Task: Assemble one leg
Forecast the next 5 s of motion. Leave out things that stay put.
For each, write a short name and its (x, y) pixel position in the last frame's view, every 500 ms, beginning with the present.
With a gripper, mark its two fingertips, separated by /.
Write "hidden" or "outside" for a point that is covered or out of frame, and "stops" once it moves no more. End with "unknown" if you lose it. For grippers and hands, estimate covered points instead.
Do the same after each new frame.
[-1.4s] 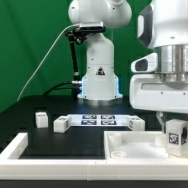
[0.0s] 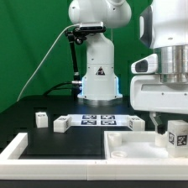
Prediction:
gripper: (164, 134)/outside (162, 134)/outside (163, 134)/outside (169, 134)/(185, 135) (172, 134)/(186, 136) (175, 133)/(181, 136) (172, 133)/(183, 137) (164, 133)/outside (162, 132)/outside (157, 132)/outside (166, 133)/(181, 133)

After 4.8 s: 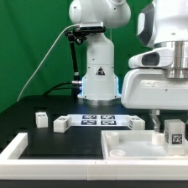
white table leg with markers: (175, 140) (176, 140) (176, 140) (176, 140) (177, 140) (177, 140) (177, 140) (176, 140) (174, 140) (172, 140) (165, 140)
white square tabletop: (142, 147) (144, 147) (144, 147) (144, 147) (143, 147) (143, 147) (143, 147) (143, 147) (142, 146) (142, 146) (138, 145)
gripper: (162, 133)/(185, 133) (168, 132)/(184, 134) (171, 132)/(181, 135) (172, 132)/(177, 135) (166, 131)/(183, 137) (164, 132)/outside (158, 131)/outside (159, 130)/outside (168, 131)/(183, 131) (163, 130)/(179, 132) (149, 129)/(161, 132)

